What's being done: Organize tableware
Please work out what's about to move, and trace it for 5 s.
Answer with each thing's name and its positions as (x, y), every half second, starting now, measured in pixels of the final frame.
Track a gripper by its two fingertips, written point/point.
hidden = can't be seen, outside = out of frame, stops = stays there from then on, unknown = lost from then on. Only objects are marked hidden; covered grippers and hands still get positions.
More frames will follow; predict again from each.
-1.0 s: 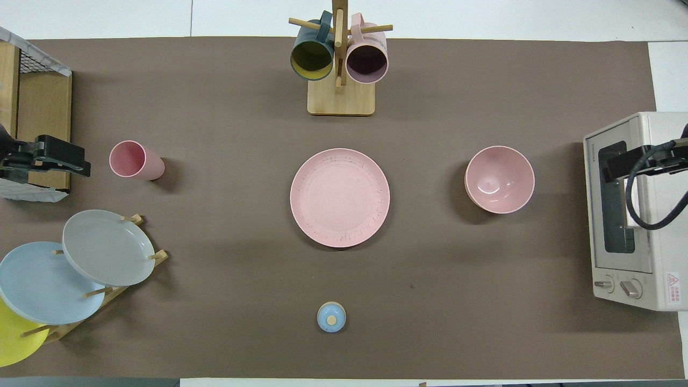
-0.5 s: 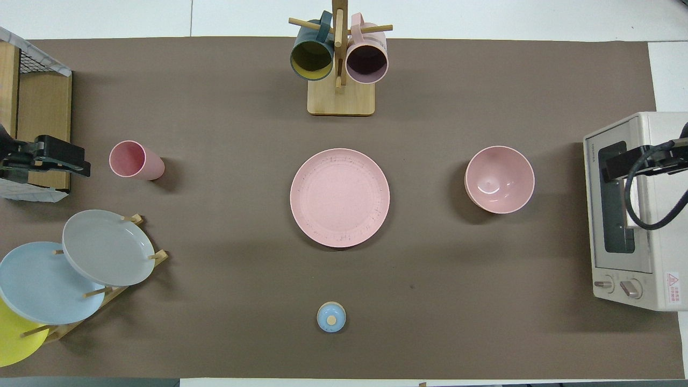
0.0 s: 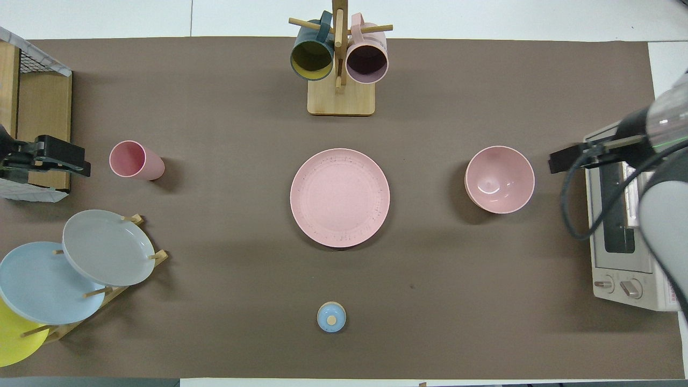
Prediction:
pink bowl: (499, 180) (499, 180) (499, 180) (499, 180) (497, 179) (474, 180) (419, 186) (364, 193) (339, 197) stops
pink cup: (136, 161) (136, 161) (136, 161) (136, 161) (136, 161) (136, 161) (136, 161) (136, 161) (136, 161) (136, 161) (154, 157)
robot's left gripper: (83, 169)/(25, 175) (83, 169)/(25, 175) (86, 169)/(27, 175) (85, 169)/(26, 175) (83, 168)/(24, 175) (88, 160)/(31, 167) (146, 139)/(103, 143) (158, 146)/(117, 148) (166, 157)/(130, 159) (153, 163)/(151, 163) (152, 141)/(149, 141)
robot's right gripper: (570, 160)/(519, 170) (495, 177)/(456, 187) (482, 181)/(453, 191) (472, 184)/(459, 189) (466, 187)/(464, 188) (413, 179)/(411, 179) (322, 194)/(320, 194) (304, 193)/(302, 193) (311, 195)/(302, 195) (365, 158)/(319, 158) (549, 144)/(492, 146)

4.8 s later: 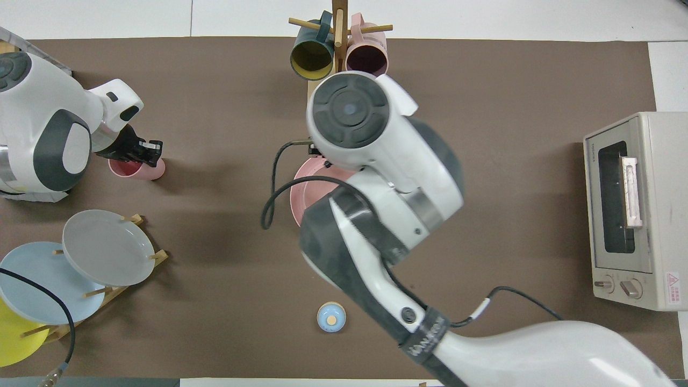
pink cup: (136, 161) (184, 150) (302, 179) hidden hidden hidden (340, 198) stops
robot's left gripper: (146, 150)/(143, 150) (229, 141)/(226, 142) (347, 180)/(345, 182) (357, 193)/(355, 194) (358, 194)/(356, 195) (361, 193)/(349, 199) (329, 153)/(289, 177) (132, 145)/(75, 170) (108, 173)/(53, 186) (92, 187)/(31, 199) (89, 189)/(27, 200)
robot's right gripper: (478, 142)/(424, 142) (610, 162)/(552, 167) (599, 184)/(545, 187) (605, 185)/(550, 189) (622, 181)/(566, 183) (638, 184)/(581, 185) (648, 186)/(590, 185) stops

